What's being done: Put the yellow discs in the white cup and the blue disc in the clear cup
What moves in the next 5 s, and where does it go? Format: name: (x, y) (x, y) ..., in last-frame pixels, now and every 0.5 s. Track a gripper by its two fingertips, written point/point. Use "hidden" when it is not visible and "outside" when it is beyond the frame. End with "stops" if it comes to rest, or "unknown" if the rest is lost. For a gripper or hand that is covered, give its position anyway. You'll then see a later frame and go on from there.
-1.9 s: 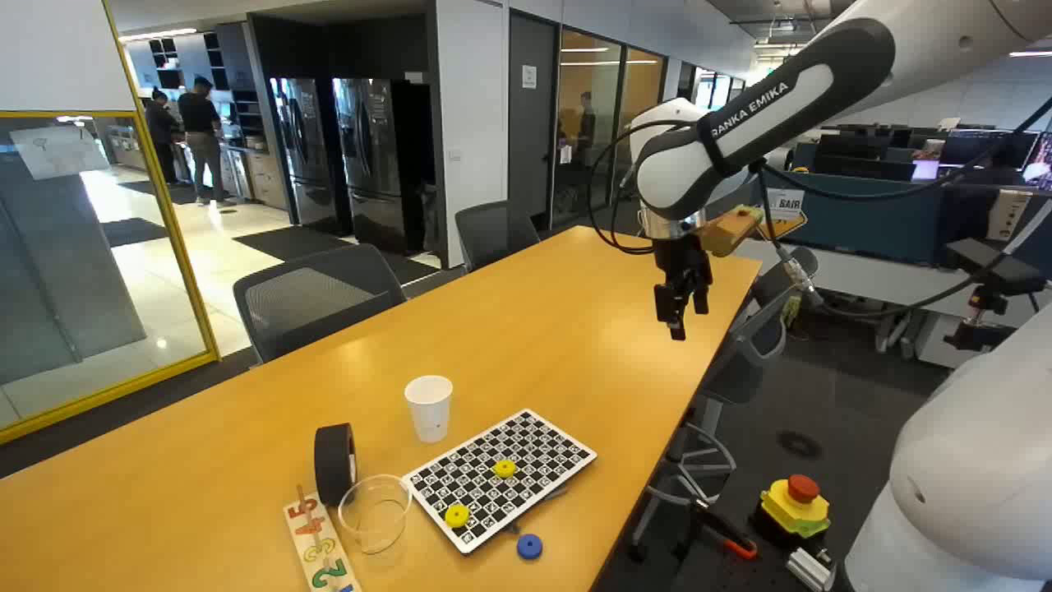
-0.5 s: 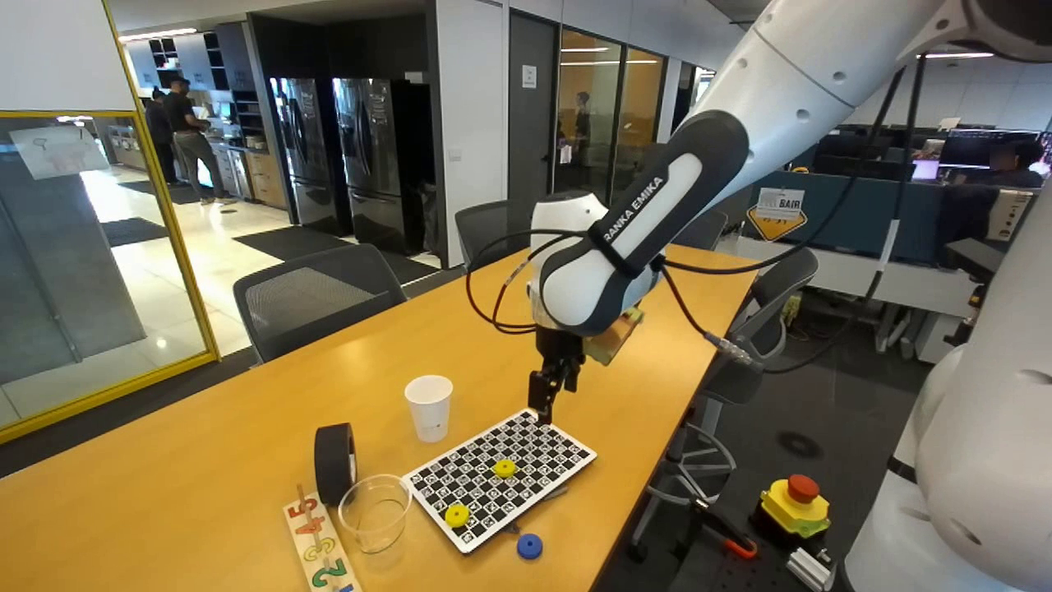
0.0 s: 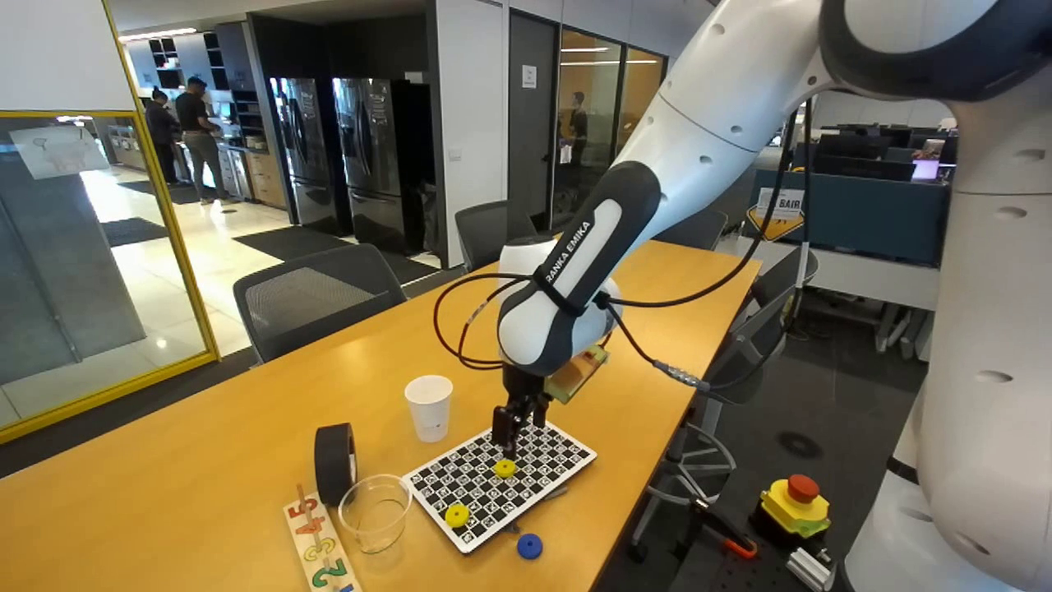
yellow disc: (505, 469) (505, 469) (505, 469) (505, 468) (508, 464) (507, 451) (481, 393) (442, 370) (429, 381) hidden hidden
gripper: (538, 427)/(511, 456) (523, 440)/(496, 470) (521, 450)/(494, 479) (521, 453)/(493, 481) (514, 459)/(500, 473) (512, 447)/(499, 459) (484, 375)/(471, 387) (445, 363)/(431, 374) (435, 376)/(422, 387) (442, 369)/(418, 390) (450, 375)/(421, 405)

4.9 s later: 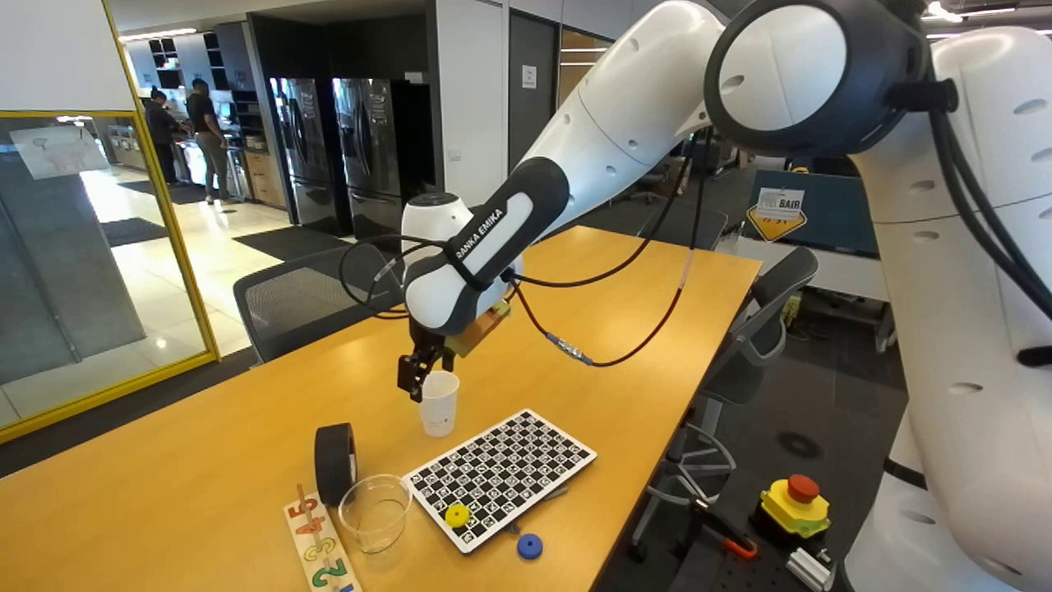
yellow disc: (457, 515) (457, 515) (457, 515) (457, 515) (457, 515) (457, 515) (457, 515) (457, 512) (456, 463) (449, 401) (442, 368)
gripper: (447, 370)/(419, 399) (469, 419)/(442, 455) (472, 459)/(447, 498) (470, 485)/(445, 526) (472, 494)/(446, 535) (472, 493)/(446, 534) (469, 495)/(444, 533) (462, 503)/(450, 522) (462, 472)/(451, 488) (453, 377)/(442, 391) (449, 361)/(438, 374)

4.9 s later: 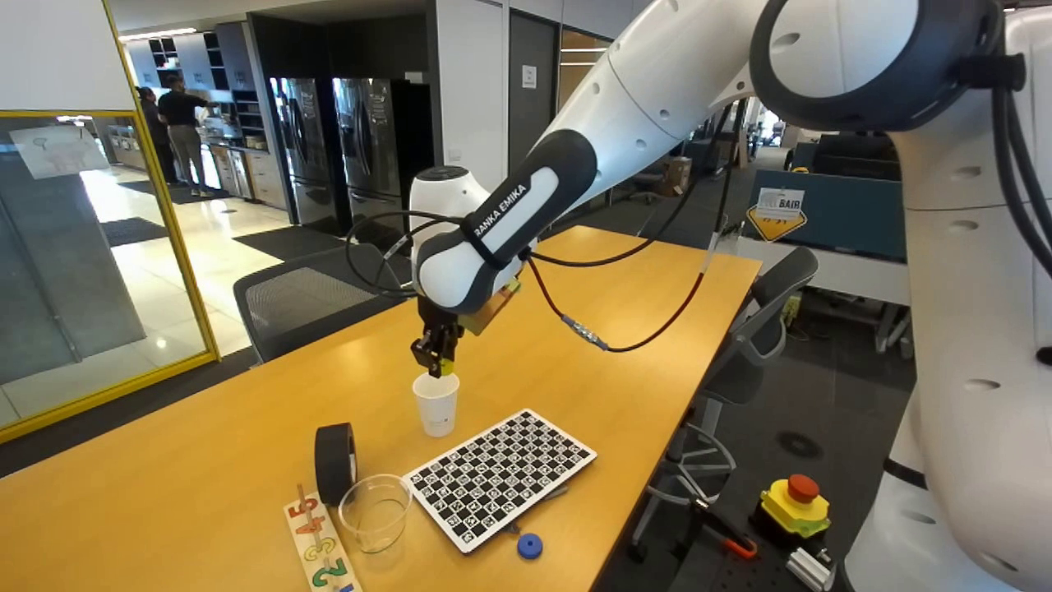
gripper: (448, 361)/(437, 374) (451, 368)/(439, 380) (443, 373)/(429, 386) (454, 367)/(427, 393) (489, 402)/(458, 434) (529, 465)/(493, 501) (541, 493)/(502, 529) (546, 519)/(504, 552) (549, 532)/(506, 563) stops

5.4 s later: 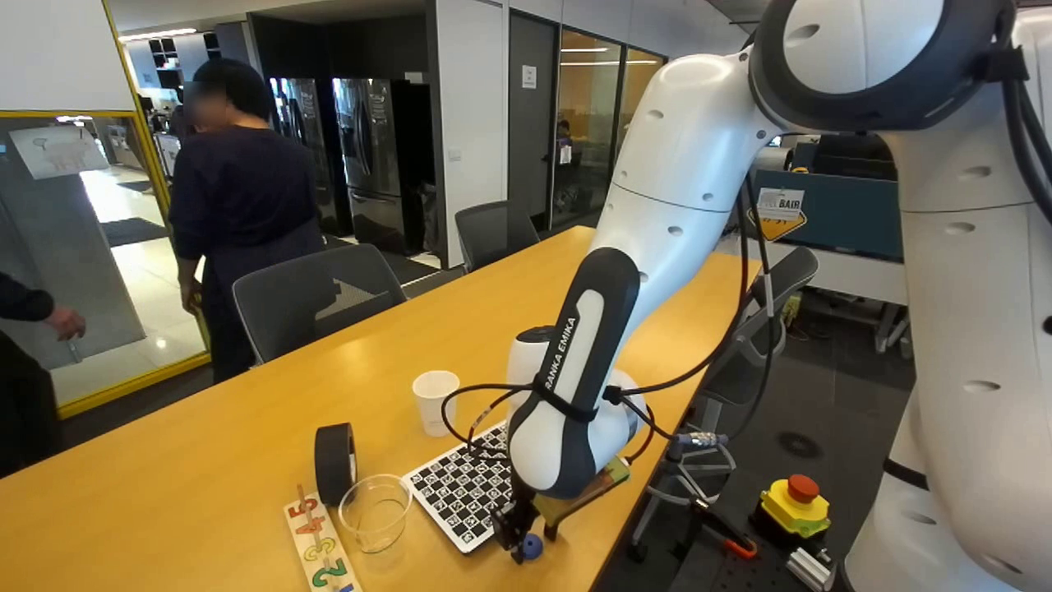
blue disc: (529, 546) (533, 538) (537, 497) (490, 462) (432, 452) (387, 475) (372, 482) (376, 483) (379, 517) (381, 548) (383, 548)
gripper: (547, 538)/(517, 559) (542, 534)/(522, 548) (547, 489)/(529, 505) (501, 436)/(485, 453) (437, 439)/(423, 460) (386, 464)/(373, 487) (374, 469)/(363, 492) (380, 470)/(370, 493) (383, 472)/(370, 502) (408, 425)/(388, 472) (510, 347)/(492, 388)

